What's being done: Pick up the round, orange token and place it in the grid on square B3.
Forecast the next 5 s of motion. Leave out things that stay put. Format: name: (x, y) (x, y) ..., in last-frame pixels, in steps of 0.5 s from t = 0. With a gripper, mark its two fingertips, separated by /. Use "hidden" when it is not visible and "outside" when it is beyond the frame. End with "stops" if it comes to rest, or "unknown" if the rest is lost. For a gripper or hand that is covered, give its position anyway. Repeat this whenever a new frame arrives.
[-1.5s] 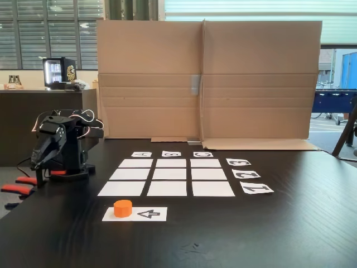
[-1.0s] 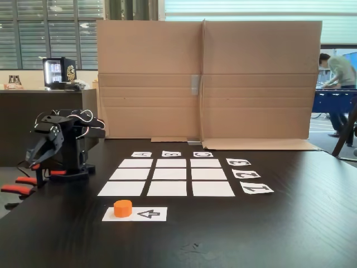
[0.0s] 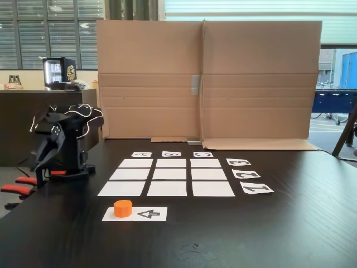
gripper: (31, 172)/(30, 172) (37, 156)/(37, 156) (34, 143)/(26, 135) (46, 149)/(65, 140) (82, 169)/(118, 166) (98, 177)/(140, 178) (110, 189)/(152, 192) (113, 196)/(156, 200) (113, 203)/(157, 208) (113, 212)/(136, 214) (114, 214)/(124, 214)

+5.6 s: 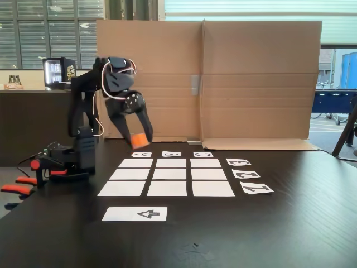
round orange token: (139, 141) (170, 104) (169, 110) (169, 125) (170, 143) (170, 156) (169, 160) stops
gripper: (133, 152)/(143, 150) (167, 114)/(173, 109) (166, 111)/(171, 107) (169, 138)/(175, 135) (165, 155)/(171, 153) (164, 161)/(170, 160) (163, 165)/(177, 163) (160, 148)/(185, 138) (152, 131)/(169, 112) (83, 134)/(84, 124) (20, 166)/(20, 165)

